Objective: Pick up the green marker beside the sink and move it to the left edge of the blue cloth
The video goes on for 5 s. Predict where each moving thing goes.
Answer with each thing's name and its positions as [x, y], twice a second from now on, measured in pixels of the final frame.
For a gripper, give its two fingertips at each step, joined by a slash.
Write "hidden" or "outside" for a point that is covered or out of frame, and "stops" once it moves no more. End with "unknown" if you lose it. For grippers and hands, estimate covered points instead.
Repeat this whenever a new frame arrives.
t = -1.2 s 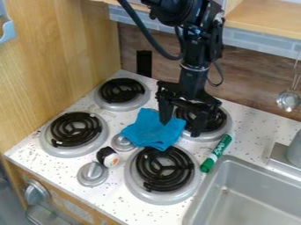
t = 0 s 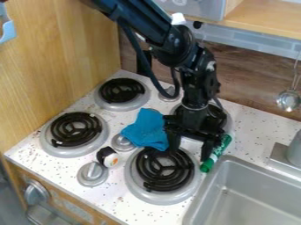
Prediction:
green marker: [216, 153] [216, 153] [216, 153] [216, 153] [216, 153] [216, 153] [216, 153] [216, 153] [214, 152] [200, 145] [177, 134]
black robot gripper: [173, 153]/[204, 161] [183, 152]/[213, 163] [186, 151]/[216, 162] [192, 150]/[222, 162] [196, 150]/[225, 161] [201, 151]/[228, 160] [205, 156]/[223, 162] [207, 158]/[221, 163] [206, 156]/[220, 161] [192, 149]/[206, 152] [170, 139]/[184, 141]

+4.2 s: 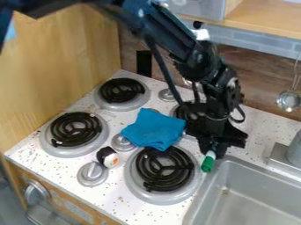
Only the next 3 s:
green marker: [213, 151] [191, 140] [168, 130] [146, 120] [138, 117] [134, 115] [131, 114]
black robot gripper: [205, 155]/[219, 159] [183, 145]/[197, 148] [161, 135]/[175, 137] [140, 126]/[153, 126] [132, 123]/[145, 123] [127, 122]/[140, 122] [125, 121]/[137, 121]

